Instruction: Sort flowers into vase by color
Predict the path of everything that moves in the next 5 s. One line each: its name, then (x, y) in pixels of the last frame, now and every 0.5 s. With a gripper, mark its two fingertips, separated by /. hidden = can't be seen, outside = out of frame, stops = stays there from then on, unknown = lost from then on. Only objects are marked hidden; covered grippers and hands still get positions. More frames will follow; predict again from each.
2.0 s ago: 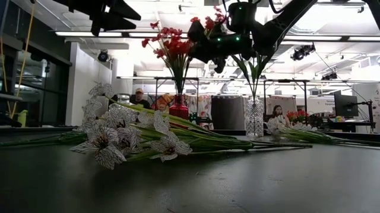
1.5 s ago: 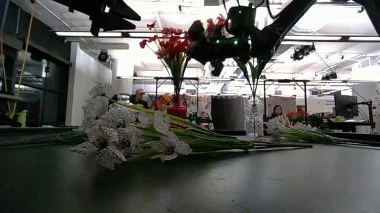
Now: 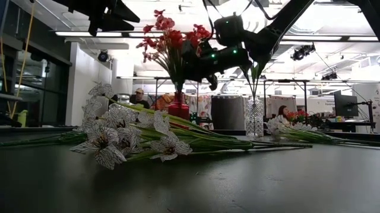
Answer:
red glass vase: (179, 117) (181, 117) (183, 116) (189, 116) stops
red flower bunch: (184, 61) (183, 62) (186, 61) (191, 60) (193, 60) (196, 61) stops
red flower bunch: (170, 59) (172, 58) (174, 58) (181, 57) stops
small white flower bunch: (70, 137) (70, 137) (70, 137) (70, 137) (70, 137) (70, 137) (70, 137) (70, 137) (70, 137) (82, 116) (111, 64)
left gripper: (140, 21)/(134, 28) (139, 22)/(133, 29) (138, 20)/(132, 27) (136, 12)/(130, 21) (135, 12)/(129, 21) (135, 14)/(129, 23) (122, 36)/(113, 47) (85, 96)/(71, 106) (79, 132)/(68, 135) (87, 119)/(81, 121) (114, 67)/(110, 72)
right gripper: (178, 73)/(180, 78) (178, 77)/(180, 82) (181, 77)/(184, 83) (191, 68)/(198, 77) (197, 49)/(204, 60) (208, 30)/(218, 41) (224, 4)/(232, 13) (239, 0)/(245, 5) (239, 1)/(246, 11) stops

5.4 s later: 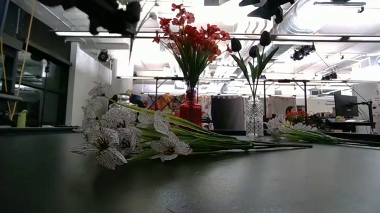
small white flower bunch: (134, 22) (129, 44) (128, 57) (130, 75) (127, 73) stops
white veined lily bunch: (163, 134) (163, 134) (163, 134) (163, 134) (163, 134) (163, 134) (163, 134) (163, 134) (163, 133) (162, 126) (163, 111)
left gripper: (136, 25)/(134, 33) (132, 43)/(129, 50) (132, 56)/(129, 63) (128, 59)/(119, 67) (122, 51)/(115, 65) (112, 14)/(108, 41) (73, 6)/(58, 50) (56, 37)/(43, 57) (66, 38)/(51, 49) (76, 34)/(58, 43) outside
right gripper: (239, 5)/(246, 15) (237, 2)/(245, 13) (237, 2)/(245, 13) (237, 2)/(245, 13) (237, 2)/(244, 11) (239, 0)/(244, 3) (247, 42)/(261, 47) (214, 115)/(227, 122) (202, 139)/(211, 145) (201, 137)/(207, 142) (204, 120)/(211, 124)

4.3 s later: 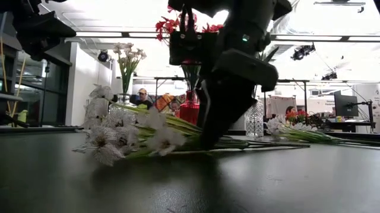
white veined lily bunch: (162, 132) (163, 117) (163, 102) hidden hidden hidden hidden hidden (117, 1) (116, 3) (119, 16)
left gripper: (76, 34)/(58, 43) outside outside outside outside outside outside outside outside outside (125, 10)/(120, 14)
right gripper: (199, 144)/(206, 150) (203, 127)/(209, 132) (206, 110)/(212, 114) outside outside outside outside outside outside outside outside

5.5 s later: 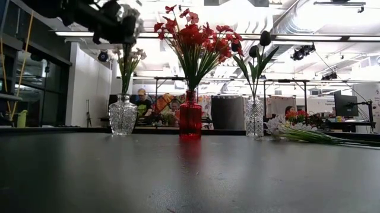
white veined lily bunch: (127, 44) (126, 51) (124, 57) (123, 63) stops
white daisy bunch: (313, 134) (313, 134) (313, 134) (313, 134) (313, 134) (313, 134) (310, 135) (307, 135) (306, 135) (306, 135) (302, 135)
left gripper: (132, 37)/(129, 43) (127, 39)/(122, 47) (121, 42)/(115, 51) (112, 41)/(105, 53) (96, 24)/(94, 42) (110, 0)/(115, 2) outside outside outside outside outside
right gripper: outside outside outside outside outside (319, 124)/(338, 124) (313, 136)/(333, 134) (304, 131)/(323, 131) (307, 129)/(325, 129) (314, 140)/(332, 137) (316, 145)/(324, 142)

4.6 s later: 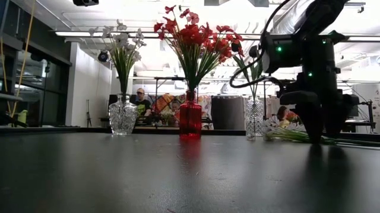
white daisy bunch: (306, 135) (302, 135) (288, 95) hidden hidden hidden hidden (103, 1) (90, 12) (87, 28) (89, 37)
left gripper: outside outside (126, 20)/(123, 22) outside outside outside outside outside (95, 29)/(92, 34) (97, 39)/(93, 44) (100, 47)/(95, 52)
right gripper: (315, 143)/(332, 140) (316, 145)/(322, 143) (318, 99)/(325, 96) outside outside outside outside outside outside outside outside

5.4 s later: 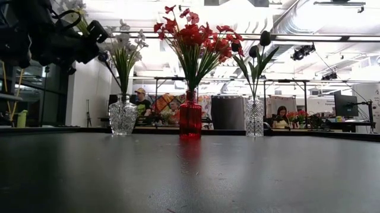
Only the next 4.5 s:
small white flower bunch: (126, 75) (126, 75) (125, 74) (122, 73) (113, 73) (106, 73) stops
white veined lily bunch: (124, 64) (125, 64) (125, 63) (124, 64) (119, 63) (115, 62) stops
white daisy bunch: (91, 41) (110, 47) (123, 54) (122, 60) (114, 59) (107, 50) (105, 43) (107, 55) (107, 58) (105, 61)
wide clear cut-glass vase: (123, 116) (123, 116) (121, 116) (119, 116) (112, 116) (106, 115) stops
left gripper: (102, 49)/(97, 54) (115, 54)/(111, 60) (124, 62)/(121, 68) (124, 72)/(121, 78) (116, 68)/(113, 74) (109, 43)/(106, 49) (107, 19)/(104, 25) (109, 36)/(105, 42) (109, 43)/(105, 51) (116, 33)/(104, 41)

